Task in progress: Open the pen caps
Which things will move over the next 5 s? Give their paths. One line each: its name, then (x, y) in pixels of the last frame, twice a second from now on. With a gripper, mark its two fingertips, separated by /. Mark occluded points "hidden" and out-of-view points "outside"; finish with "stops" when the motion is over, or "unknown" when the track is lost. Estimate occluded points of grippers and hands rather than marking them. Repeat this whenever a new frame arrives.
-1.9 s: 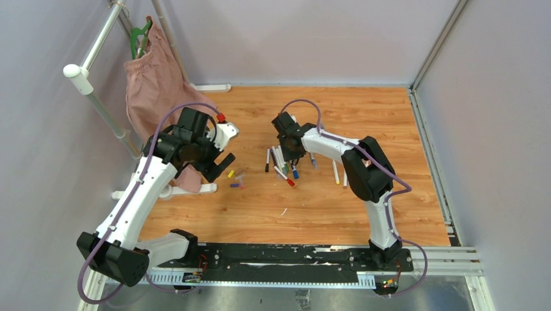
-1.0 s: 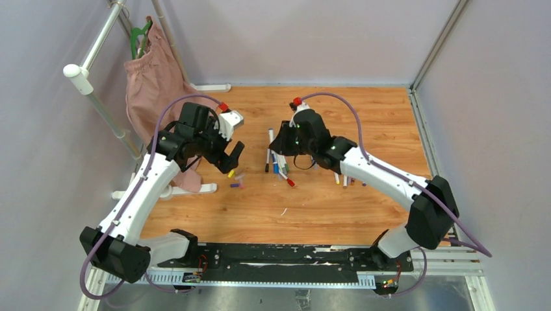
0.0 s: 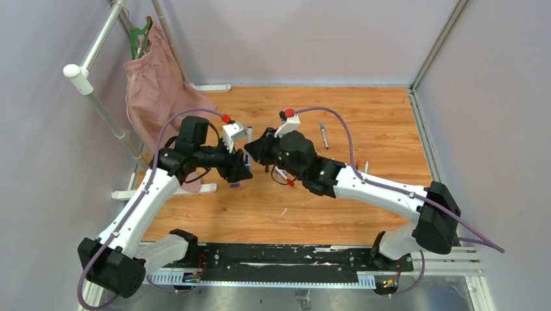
white pen with blue tip: (249, 150) (248, 163) (248, 176) (248, 180) (252, 182) (286, 186) (322, 182) (346, 171) (341, 171) stops
robot's left gripper: (246, 165)/(253, 175) (239, 162)/(240, 163) (226, 179)/(227, 182) (224, 182)/(224, 186) (224, 182)/(224, 186) (220, 176)/(219, 180) (239, 168)/(240, 172) (246, 178)/(247, 181) (242, 156)/(250, 179) (228, 137)/(243, 161) (218, 136)/(235, 160)
robot's right gripper: (246, 146)/(248, 146) (247, 145)/(254, 144) (255, 152)/(262, 153) (239, 181)/(245, 182) (236, 197)/(237, 198) (273, 209)/(274, 209) (318, 177)/(320, 178) (341, 167)/(343, 167) (340, 167)/(343, 168) (339, 170)/(344, 171) (317, 154)/(325, 154)

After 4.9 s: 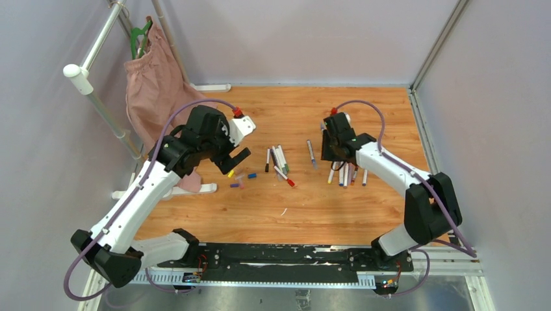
white pen with red tip: (284, 176) (284, 176) (284, 176) (280, 168) (268, 158) (250, 157) hidden hidden hidden hidden (283, 186)
red pen cap: (290, 183) (290, 183) (290, 183) (286, 177) (271, 169) hidden hidden hidden hidden hidden hidden
robot's left gripper: (219, 137)/(236, 160) (211, 141)/(229, 164) (211, 141)/(229, 164) (212, 142)/(230, 165) (228, 152)/(244, 173) (241, 159)/(254, 177) (242, 164)/(243, 165) (224, 178)/(224, 181) (224, 181)/(224, 183) (227, 180)/(227, 183) (259, 169)/(258, 172)
robot's right gripper: (324, 156)/(331, 156) (280, 176)/(287, 172) (283, 177)/(287, 175) (284, 176)/(285, 175) (268, 160)/(269, 160) (247, 155)/(247, 155) (249, 153)/(252, 153) (263, 144)/(271, 145) (234, 187)/(242, 189) (242, 194)/(242, 194) (275, 187)/(275, 187)

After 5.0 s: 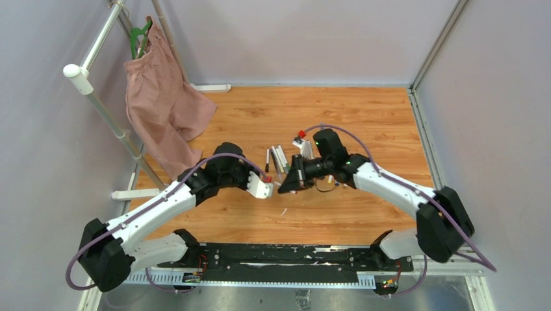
white pen with red tip: (283, 186) (321, 177) (347, 171) (350, 171) (350, 172) (350, 172) hidden hidden hidden (350, 172) hidden
white pen with green tip: (284, 159) (284, 159) (284, 159) (284, 159) (284, 159) (284, 159) (284, 159) (284, 159) (286, 158) (286, 157) (261, 152)
green pen cap: (288, 168) (288, 168) (288, 168) (288, 168) (288, 168) (288, 168) (288, 168) (289, 167) (289, 167) (289, 165) (262, 163)
robot's left gripper: (250, 166)/(249, 169) (221, 168)/(221, 171) (230, 179)/(230, 182) (230, 168)/(234, 184) (224, 146)/(236, 171) (210, 142)/(227, 165) (206, 147)/(224, 169) (208, 151)/(224, 173) (208, 151)/(224, 174) (214, 153)/(231, 175) (233, 144)/(250, 165)
robot's right gripper: (280, 192)/(280, 192) (314, 195)/(314, 195) (350, 169)/(350, 169) (346, 165)/(347, 165) (343, 166)/(349, 167) (304, 142)/(312, 141) (288, 152)/(290, 151) (284, 154)/(288, 153) (285, 156)/(287, 155) (286, 154)/(286, 154) (259, 138)/(259, 138)

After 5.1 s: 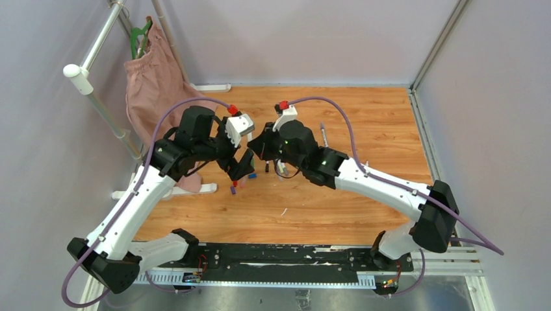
blue pen cap: (252, 176) (252, 176) (248, 186) (244, 197) (243, 207) (242, 214) stops
white pen with green tip: (251, 150) (249, 150) hidden hidden hidden (268, 162) (265, 163) (261, 162) (250, 146) (243, 134) (243, 134)
green pen cap: (251, 163) (248, 161) hidden hidden hidden (272, 170) (269, 171) (264, 170) (251, 158) (241, 149) (237, 147)
robot's left gripper: (240, 147)/(254, 169) (244, 159)/(252, 171) (244, 163)/(244, 163) (244, 163)/(244, 163) (218, 149)/(234, 164) (208, 151)/(226, 165) (211, 154)/(227, 169) (211, 154)/(229, 171) (224, 158)/(240, 173) (237, 152)/(246, 162) (238, 150)/(239, 151)
robot's right gripper: (251, 142)/(251, 142) (249, 140)/(249, 140) (252, 143)/(252, 143) (258, 150)/(258, 150) (261, 150)/(266, 148) (260, 162)/(265, 159) (261, 163)/(267, 160) (258, 159)/(258, 159) (249, 124)/(249, 124) (241, 132)/(241, 132) (243, 132)/(247, 133)

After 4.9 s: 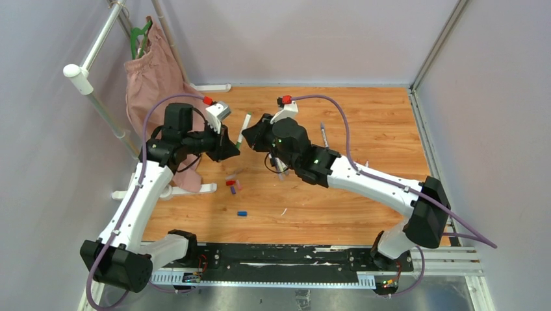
white pen with green tip: (243, 131) (247, 156) (249, 180) hidden hidden hidden (273, 188) (316, 183) (355, 169) stops
green pen cap: (238, 145) (236, 160) hidden hidden hidden hidden hidden hidden hidden hidden (246, 186)
robot's left gripper: (239, 150)/(239, 151) (235, 172)/(235, 173) (230, 179)/(230, 180) (230, 180)/(230, 181) (231, 178)/(231, 190) (235, 183)/(235, 187) (236, 178)/(235, 182) (228, 180)/(227, 183) (238, 187)/(238, 190) (238, 186)/(239, 191) (236, 156)/(245, 181)
robot's right gripper: (243, 131)/(246, 131) (267, 118)/(279, 119) (247, 177)/(256, 178) (241, 195)/(242, 195) (243, 197)/(244, 197) (244, 199)/(245, 199) (264, 201)/(265, 201) (306, 194)/(307, 194) (346, 167)/(348, 168) (360, 165)/(362, 165) (362, 169)/(364, 170)

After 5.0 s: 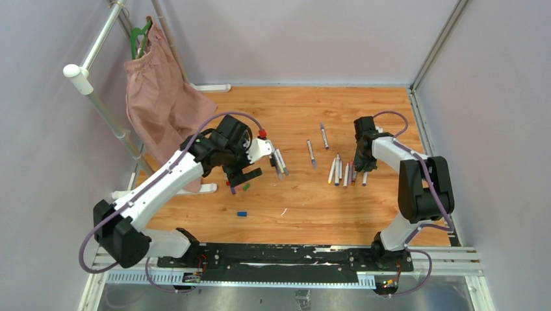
white pen with grey cap: (282, 162) (282, 162) (282, 162) (282, 162) (282, 162) (285, 162) (287, 160) (283, 148) (271, 145) (259, 141) (248, 151)
robot's left gripper: (235, 155)/(244, 180) (228, 149)/(240, 175) (222, 148)/(235, 173) (218, 153)/(231, 178) (217, 155)/(230, 180) (217, 156)/(230, 181) (217, 157)/(231, 181) (225, 154)/(240, 175) (248, 156)/(260, 174) (252, 158)/(258, 166) (244, 157)/(245, 158)
robot's right gripper: (362, 170)/(364, 170) (358, 169)/(364, 170) (310, 140)/(313, 140) (281, 152)/(282, 152) (280, 155)/(284, 154) (284, 157)/(287, 156) (285, 158)/(287, 158) (281, 135)/(282, 135) (261, 135)/(262, 135) (255, 136)/(257, 136) (259, 139)/(266, 139)

